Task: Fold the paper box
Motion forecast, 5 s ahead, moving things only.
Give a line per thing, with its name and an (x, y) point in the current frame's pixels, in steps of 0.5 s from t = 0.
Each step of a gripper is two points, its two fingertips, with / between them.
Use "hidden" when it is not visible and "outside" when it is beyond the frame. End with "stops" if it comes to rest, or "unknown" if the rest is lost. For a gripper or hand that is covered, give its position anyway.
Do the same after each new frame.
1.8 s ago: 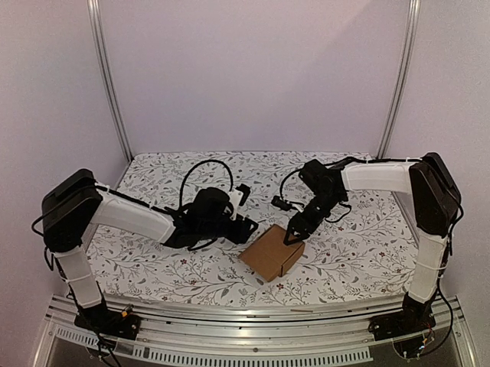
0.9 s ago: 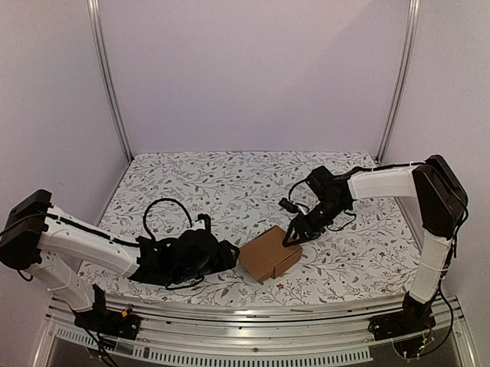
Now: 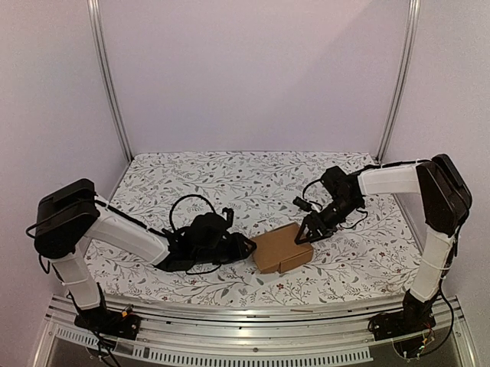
brown cardboard box: (282, 248) (283, 245) (283, 245) (286, 245) (287, 245) (295, 240) (307, 235) (304, 235) (290, 237) (286, 242) (286, 243)
robot's left gripper: (249, 247)/(255, 245) (255, 228)/(260, 227) (241, 233)/(253, 229) (253, 246)/(264, 242) (257, 242)/(268, 239) (261, 234)/(272, 232) (254, 244)/(264, 245) (270, 243)/(280, 245) (239, 226)/(253, 231) (239, 219)/(255, 227) (233, 187)/(260, 206)
robot's right gripper: (297, 241)/(305, 242) (307, 233)/(315, 231) (311, 224)/(313, 222) (307, 237)/(309, 235) (310, 237)/(312, 235) (315, 237)/(317, 236) (319, 240)/(322, 239) (307, 226)/(310, 224) (278, 234)/(280, 232) (292, 209)/(295, 208) (324, 204)/(324, 190)

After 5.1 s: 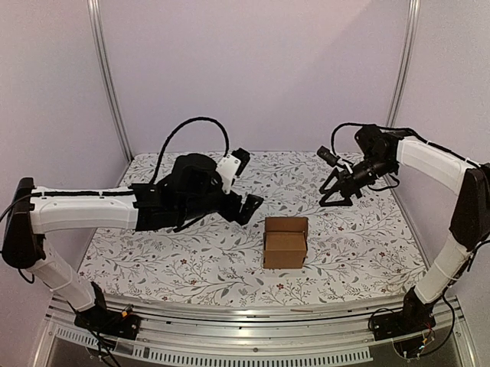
robot's left gripper: (235, 183)/(263, 202) (241, 198)/(258, 208) (237, 241)/(251, 247) (249, 260)/(261, 263) (259, 259)/(270, 262) (264, 259)/(273, 261) (267, 260)/(275, 261) (261, 258)/(267, 259) (252, 233)/(259, 236) (260, 237)/(267, 240) (261, 237)/(268, 241)
robot's right gripper: (321, 204)/(320, 192) (304, 210)/(305, 198) (296, 218)/(296, 205) (289, 222)/(289, 212) (289, 222)/(289, 219) (288, 228)/(288, 227) stops

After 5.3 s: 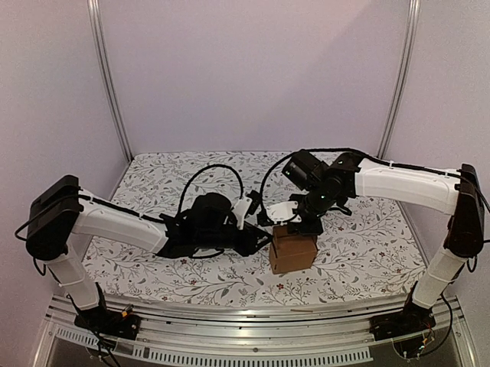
brown cardboard box: (293, 249) (294, 250) (294, 250) (295, 250) (295, 250) (296, 251) (296, 252) (295, 254) (295, 254) (298, 260) (303, 267)
robot's left gripper: (265, 234)/(272, 238) (265, 234)/(272, 238) (266, 236)/(273, 239) (266, 237)/(273, 240) (267, 239)/(273, 242) (270, 240)/(276, 243) (268, 243)/(274, 246) (261, 230)/(270, 234) (275, 220)/(284, 223) (279, 234)/(286, 238) (279, 241)/(286, 245)
robot's right gripper: (289, 233)/(289, 231) (290, 234)/(289, 233) (294, 233)/(293, 227) (296, 230)/(296, 227) (298, 231)/(298, 231) (298, 232)/(298, 231) (298, 232)/(298, 232) (297, 236)/(297, 235) (298, 237)/(298, 236) (300, 243)/(300, 240) (304, 247)/(303, 242)

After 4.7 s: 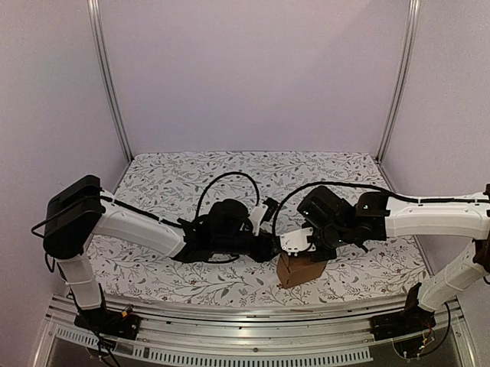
brown cardboard box: (302, 265) (305, 268) (305, 270) (308, 272) (313, 277) (313, 278) (314, 276) (305, 263) (301, 253) (300, 249) (299, 249)
robot's left gripper: (281, 243)/(288, 247) (278, 233)/(286, 238) (288, 236)/(294, 241) (293, 238)/(298, 244) (295, 250)/(300, 254) (294, 248)/(299, 254) (289, 243)/(295, 249) (266, 228)/(272, 233) (274, 240)/(280, 245) (271, 239)/(277, 243) (274, 221)/(281, 224)
robot's right gripper: (303, 247)/(302, 242) (306, 248)/(305, 241) (306, 250)/(305, 242) (310, 253)/(309, 246) (314, 258)/(313, 246) (318, 258)/(317, 251) (320, 252)/(320, 251) (310, 238)/(310, 238) (304, 221)/(304, 221) (308, 229)/(308, 228) (308, 239)/(308, 236)

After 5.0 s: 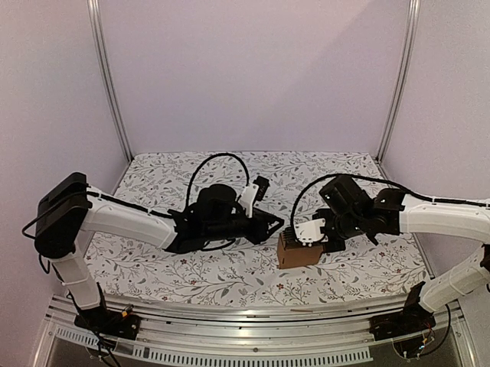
robot's left gripper: (276, 219)/(283, 222) (289, 224)/(295, 226) (290, 233)/(295, 235) (292, 234)/(297, 237) (292, 235)/(298, 238) (292, 235)/(298, 239) (287, 242)/(293, 247) (289, 249)/(293, 253) (293, 247)/(297, 251) (293, 246)/(297, 250) (283, 202)/(295, 219)
robot's right gripper: (308, 240)/(308, 236) (309, 247)/(308, 240) (309, 249)/(308, 238) (330, 249)/(329, 233) (322, 234)/(326, 233) (322, 243)/(325, 245) (321, 244)/(323, 246) (321, 244)/(323, 246) (321, 245)/(322, 246) (321, 245)/(323, 246) (340, 177)/(346, 173)

